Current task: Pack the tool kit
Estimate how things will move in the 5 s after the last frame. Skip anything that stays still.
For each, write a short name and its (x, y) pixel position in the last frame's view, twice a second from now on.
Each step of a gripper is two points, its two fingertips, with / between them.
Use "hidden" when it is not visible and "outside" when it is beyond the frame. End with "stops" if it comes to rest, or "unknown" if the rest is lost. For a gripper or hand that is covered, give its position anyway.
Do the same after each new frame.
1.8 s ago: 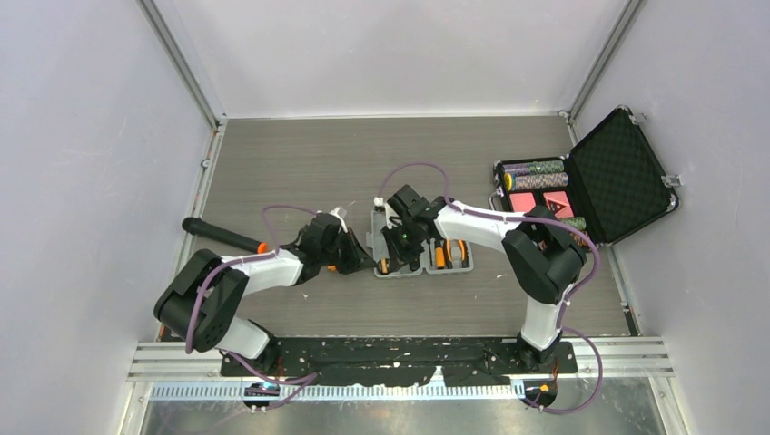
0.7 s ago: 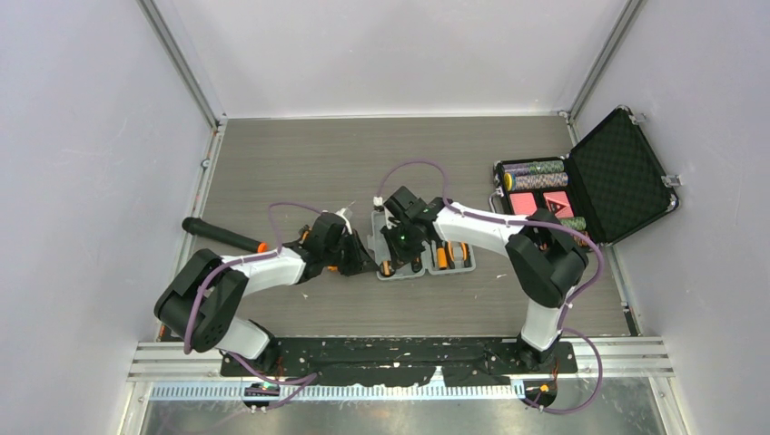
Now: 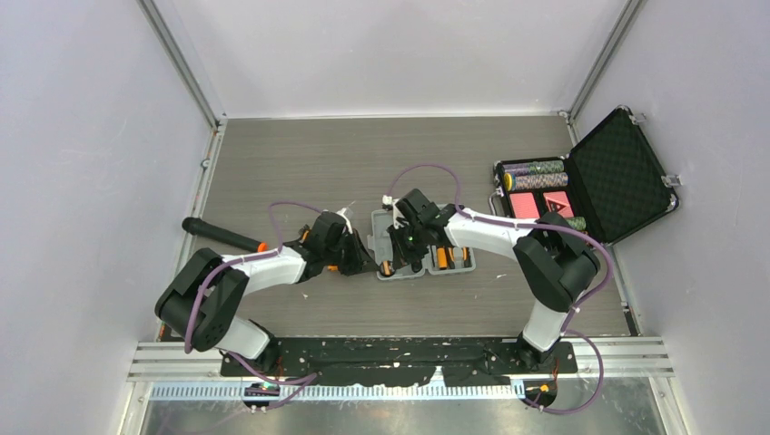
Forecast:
orange tape measure: (337, 258) (337, 258) (337, 258) (337, 258) (337, 259) (338, 260) (339, 262) (339, 262) (342, 268) (346, 287) (347, 287)
hex key set in orange holder: (306, 234) hidden hidden hidden hidden hidden (312, 263) (312, 263) (312, 266) (313, 279) (313, 280)
robot's left gripper: (377, 267)/(378, 267) (361, 247)/(379, 242) (314, 243)/(349, 239) (298, 245)/(328, 235) (302, 232)/(322, 222) (310, 236)/(326, 230) (308, 260)/(322, 256) (304, 243)/(323, 237) (316, 252)/(335, 247) (321, 278)/(340, 275) (296, 275)/(321, 264)
robot's right gripper: (397, 272)/(397, 272) (391, 265)/(398, 261) (409, 222)/(439, 208) (442, 215)/(479, 205) (447, 216)/(485, 206) (446, 217)/(482, 207) (442, 222)/(478, 211) (440, 224)/(476, 212) stops

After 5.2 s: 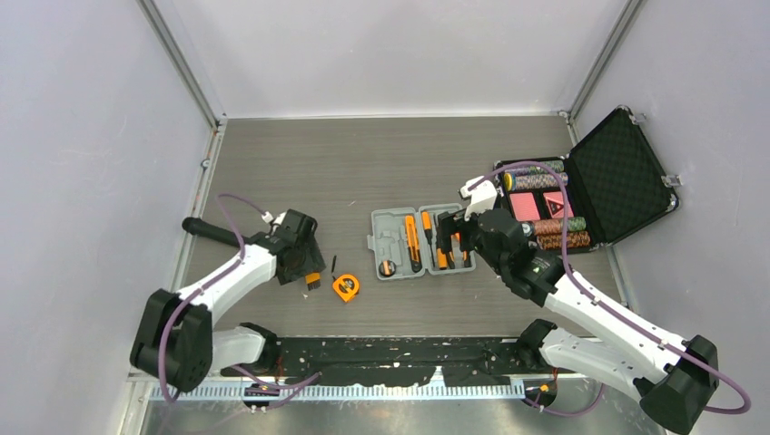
hex key set in orange holder: (313, 280) (312, 280) (315, 279) (334, 262) (333, 261) (333, 261) hidden (332, 262) (326, 263) (312, 263) (308, 263)
robot's left gripper: (296, 277)/(318, 268) (303, 276)/(322, 271) (307, 275)/(321, 272) (315, 265)/(323, 263) (322, 259)/(339, 253) (347, 263)/(363, 259) (347, 279)/(365, 277) (346, 257)/(366, 253) (346, 261)/(365, 255) (319, 256)/(338, 249) (307, 252)/(330, 241)

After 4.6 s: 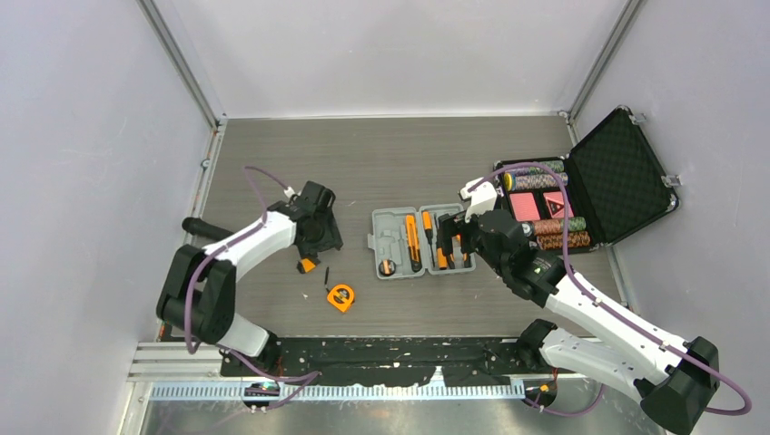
hex key set in orange holder: (308, 263) (308, 263) (308, 263) (308, 275) (308, 276) (308, 276) (309, 276) (313, 269) (340, 250) (382, 245) (384, 248)
robot's left gripper: (317, 254)/(337, 247) (306, 255)/(330, 244) (313, 252)/(337, 244) (319, 273)/(343, 268) (295, 268)/(318, 262) (296, 277)/(317, 271) (302, 274)/(317, 270) (305, 270)/(315, 267) (337, 240)/(348, 238) (380, 242)/(390, 241) (379, 243)/(390, 242)

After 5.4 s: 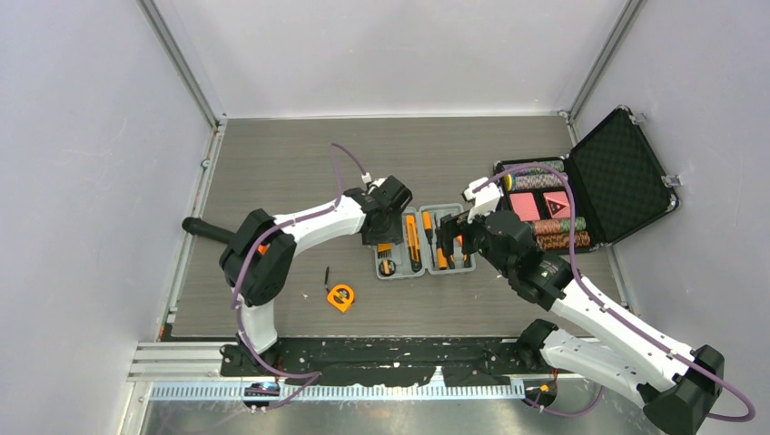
robot's left gripper: (377, 242)/(395, 240) (366, 233)/(384, 230) (360, 242)/(376, 238) (368, 241)/(381, 237) (368, 244)/(377, 241) (371, 248)/(378, 246) (373, 250)/(378, 248) stops
robot's right gripper: (437, 230)/(469, 215) (421, 236)/(448, 220) (393, 235)/(408, 227) (387, 243)/(393, 240) (393, 246)/(394, 246) (392, 240)/(393, 240) (392, 237)/(396, 236) (381, 235)/(395, 229) (387, 244)/(399, 240) stops

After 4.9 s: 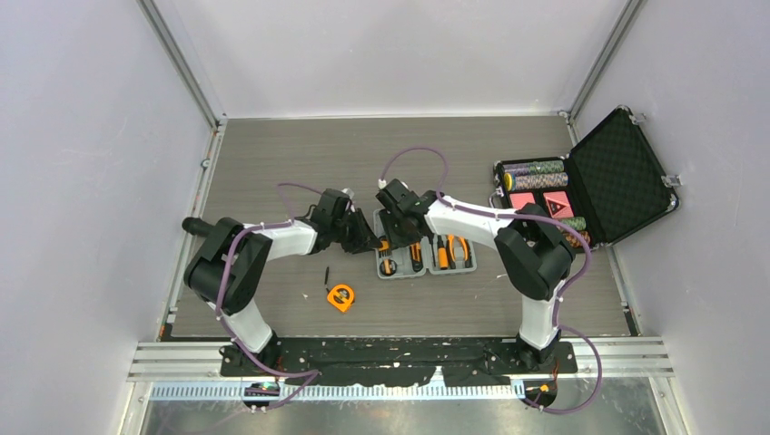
robot's left gripper: (377, 247)/(381, 244) (378, 246)/(381, 244) (378, 246)/(382, 244) (379, 246)/(382, 244) (370, 248)/(384, 242) (317, 246)/(350, 238) (314, 286)/(350, 291) (330, 283)/(355, 299) (335, 285)/(360, 301) stops
robot's right gripper: (392, 247)/(403, 244) (393, 247)/(402, 244) (395, 252)/(402, 248) (393, 247)/(403, 243) (392, 226)/(410, 218) (405, 243)/(432, 229) (422, 243)/(453, 229) stops

